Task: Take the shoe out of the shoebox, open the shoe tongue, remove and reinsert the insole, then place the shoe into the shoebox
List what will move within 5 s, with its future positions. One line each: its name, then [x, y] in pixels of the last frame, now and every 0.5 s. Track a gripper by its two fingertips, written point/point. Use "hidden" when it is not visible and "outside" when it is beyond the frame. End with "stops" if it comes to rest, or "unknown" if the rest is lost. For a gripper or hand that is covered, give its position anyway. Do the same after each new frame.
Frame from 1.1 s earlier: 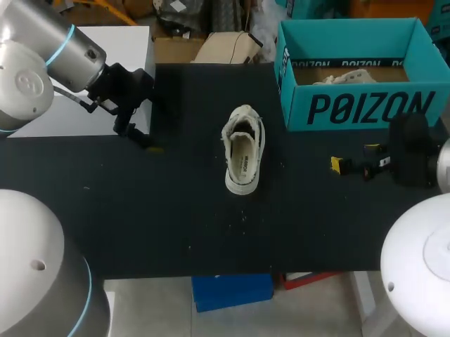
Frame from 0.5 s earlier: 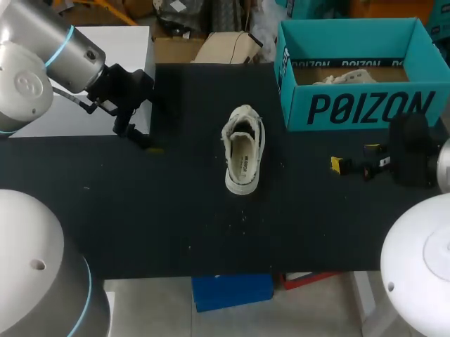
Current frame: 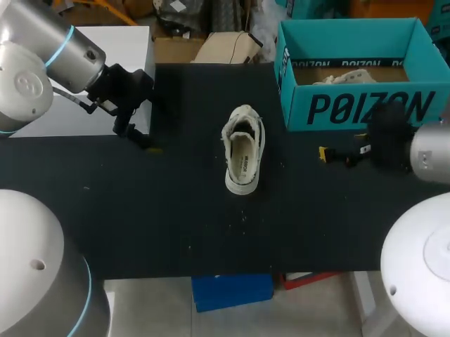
white canvas sneaker: [243, 150] [243, 150] [243, 150] [243, 150] [243, 150] [243, 150] [244, 149] [253, 144] [282, 121] [310, 99] [330, 79]
robot's right gripper: [321, 151]/[350, 141] [281, 125]/[314, 120] [262, 124]/[290, 120] [263, 126]/[282, 124] [253, 136]/[278, 135] [252, 140]/[272, 138] [254, 147]/[270, 144] [260, 139]/[261, 139] [281, 112]/[281, 112] [311, 83]/[311, 82] [331, 73]/[331, 73]

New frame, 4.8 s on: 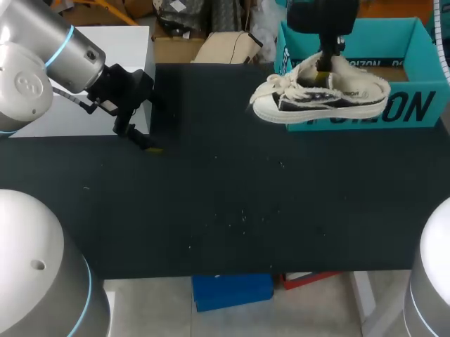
white canvas sneaker: [321, 93] [343, 58] [350, 40] [350, 32] [353, 34] [350, 48] [348, 61] [345, 68] stops
robot's right gripper: [317, 81]/[317, 81] [338, 46]/[337, 45] [347, 27]/[347, 26] [351, 20]/[351, 20] [350, 24]/[350, 24] [349, 40]/[349, 40] [345, 52]/[344, 51] [345, 52]/[342, 45] [352, 40]/[349, 34] [349, 33]/[347, 28] [356, 56]/[354, 52]

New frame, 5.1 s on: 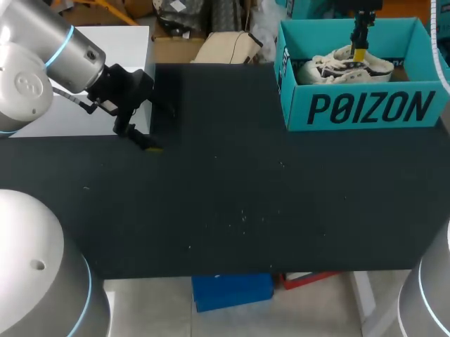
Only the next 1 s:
robot's right gripper: [357, 62]/[354, 57] [353, 77]/[352, 68] [351, 105]/[350, 90]

